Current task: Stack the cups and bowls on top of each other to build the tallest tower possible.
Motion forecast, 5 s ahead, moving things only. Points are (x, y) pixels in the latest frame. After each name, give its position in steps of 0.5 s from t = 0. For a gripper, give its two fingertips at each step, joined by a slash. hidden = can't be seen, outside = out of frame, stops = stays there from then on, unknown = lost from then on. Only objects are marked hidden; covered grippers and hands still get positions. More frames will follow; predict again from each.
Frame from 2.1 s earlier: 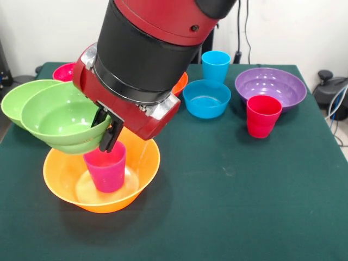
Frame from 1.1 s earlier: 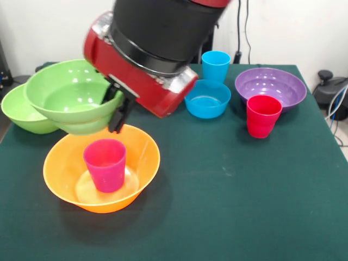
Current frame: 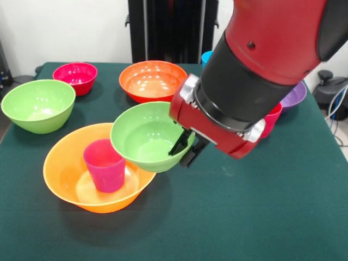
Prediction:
small green bowl: (153, 136) (146, 137) (148, 128) (144, 126) (137, 130) (126, 127) (121, 123) (111, 129) (106, 134) (105, 131) (103, 131)
gripper: (181, 164)/(181, 164) (173, 164)/(173, 164) (174, 153)/(174, 153) (170, 148)/(170, 148) (162, 152)/(162, 152) (150, 148)/(150, 148) (144, 144)/(144, 144) (135, 149)/(135, 149) (130, 153)/(130, 153) (129, 149)/(129, 149) (128, 149)/(128, 149)

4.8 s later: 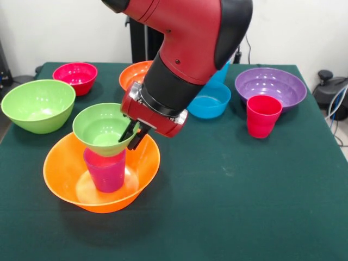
small green bowl: (106, 129) (97, 137) (80, 151) (78, 157) (78, 158) (77, 145) (77, 141) (78, 140) (82, 135) (88, 134) (94, 135)
gripper: (129, 147)/(129, 147) (121, 156)/(121, 156) (115, 158)/(106, 154) (115, 158)/(94, 148) (115, 158)/(94, 148) (104, 153)/(104, 153) (104, 153)/(104, 153) (105, 153)/(105, 153) (108, 148)/(108, 148) (114, 146)/(114, 146) (121, 147)/(121, 147)

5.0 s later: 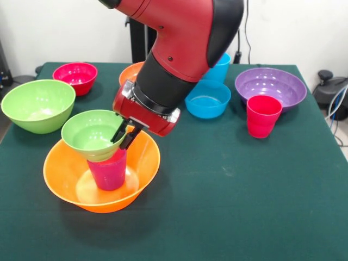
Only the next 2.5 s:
small green bowl: (94, 135) (97, 136) (102, 143) stops
gripper: (120, 147)/(120, 147) (123, 148)/(123, 148) (137, 154)/(117, 143) (140, 154)/(119, 144) stops

